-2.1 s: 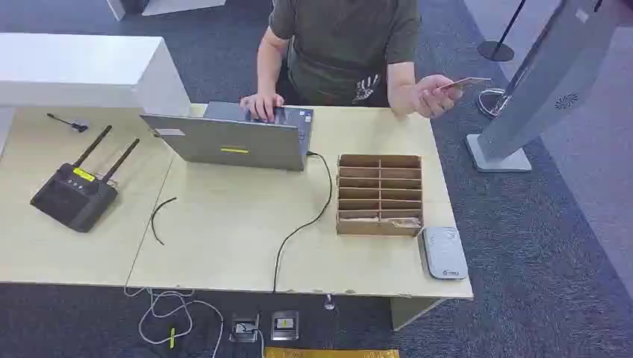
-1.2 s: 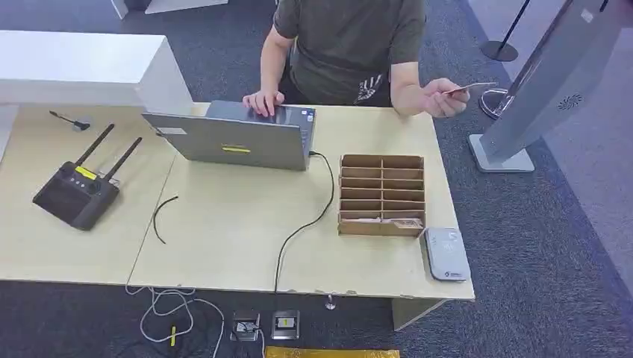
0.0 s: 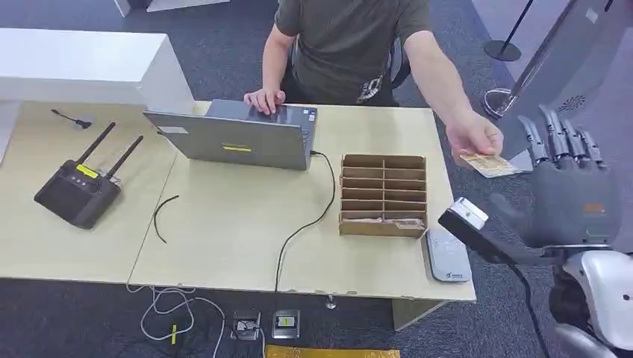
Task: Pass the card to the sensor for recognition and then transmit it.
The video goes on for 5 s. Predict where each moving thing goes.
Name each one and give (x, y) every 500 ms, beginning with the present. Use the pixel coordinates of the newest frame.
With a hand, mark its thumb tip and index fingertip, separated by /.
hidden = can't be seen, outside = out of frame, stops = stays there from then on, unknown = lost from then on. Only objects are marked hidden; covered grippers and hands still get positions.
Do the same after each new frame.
yellow patterned card: (490, 164) (487, 186) (483, 195) (479, 207) (474, 220) (470, 234) (454, 245) (449, 247) (457, 247) (479, 222) (491, 199)
robot hand: (496, 197)/(520, 118) (489, 203)/(507, 145) (492, 196)/(492, 177) (489, 204)/(487, 193) (484, 217)/(485, 204) (479, 230)/(483, 215) (463, 240)/(458, 235) (459, 245)/(451, 241) (465, 245)/(458, 243) (487, 219)/(488, 211) (498, 198)/(506, 185)
human hand on the right: (490, 151)/(496, 158) (489, 175)/(496, 180) (490, 178)/(486, 197) (458, 162)/(452, 182) (416, 143)/(412, 159) (375, 124)/(372, 137) (367, 121)/(364, 133) (368, 121)/(364, 133) (367, 121)/(364, 133) (366, 121)/(364, 133) (381, 111)/(384, 121)

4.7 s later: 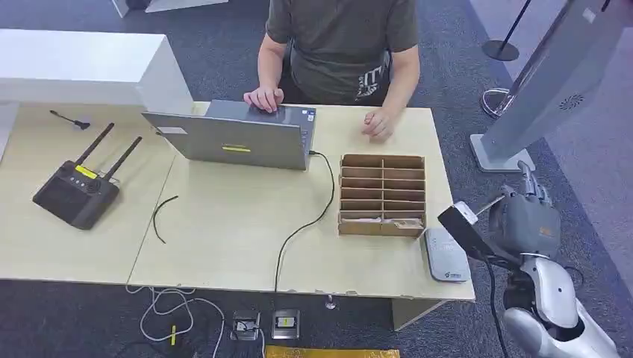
yellow patterned card: (489, 206) (493, 194) (480, 187) (459, 165) (422, 127) (371, 110) (363, 118) (356, 126) stops
robot hand: (497, 203)/(501, 191) (500, 195)/(508, 181) (493, 185)/(492, 176) (479, 182)/(489, 163) (462, 193)/(503, 147) (475, 218)/(504, 163) (460, 226)/(485, 170) (446, 235)/(466, 177) (442, 243)/(459, 186) (431, 249)/(448, 192) (421, 249)/(436, 192)
human hand on the right: (366, 121)/(364, 133) (391, 104)/(398, 114) (430, 150)/(443, 159) (446, 158)/(460, 168) (419, 118)/(428, 127) (367, 105)/(368, 113) (364, 110)/(365, 118) (361, 115)/(363, 123) (357, 119)/(361, 125) stops

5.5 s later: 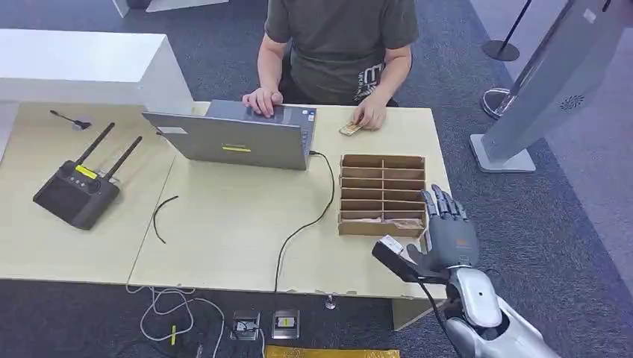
brown card: (405, 223) (405, 223) (405, 223) (405, 223) (405, 223) (405, 223) (402, 226) (402, 226) (411, 178) (413, 162) (415, 147)
robot hand: (410, 248)/(424, 192) (407, 249)/(421, 193) (404, 249)/(419, 194) (402, 251)/(416, 197) (402, 251)/(415, 197) (407, 240)/(415, 209) (408, 230)/(407, 217) (407, 228)/(408, 218) (420, 177)/(415, 167) (423, 159)/(418, 148) (425, 146)/(424, 131)
human hand on the right: (354, 121)/(360, 126) (355, 123)/(361, 129) (357, 125)/(362, 132) (357, 126)/(362, 135) (357, 126)/(362, 136) (356, 126)/(361, 136) (357, 126)/(361, 136) (357, 126)/(361, 136) (355, 125)/(360, 135) (384, 133)/(394, 138) (409, 136)/(422, 139)

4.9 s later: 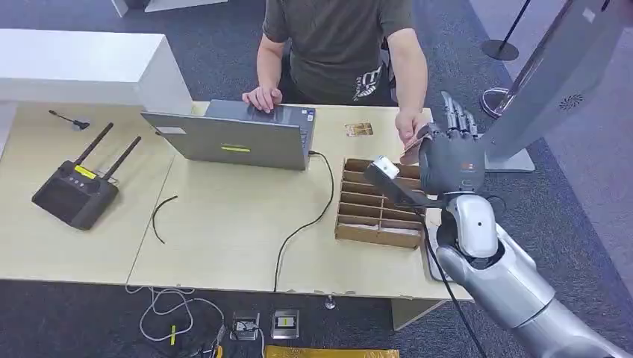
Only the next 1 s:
brown card: (413, 149) (385, 131) (364, 125)
robot hand: (424, 145)/(419, 133) (420, 156)/(443, 116) (461, 163)/(506, 113)
human hand on the right: (408, 139)/(420, 141) (383, 121)/(389, 128) (364, 115)/(367, 123)

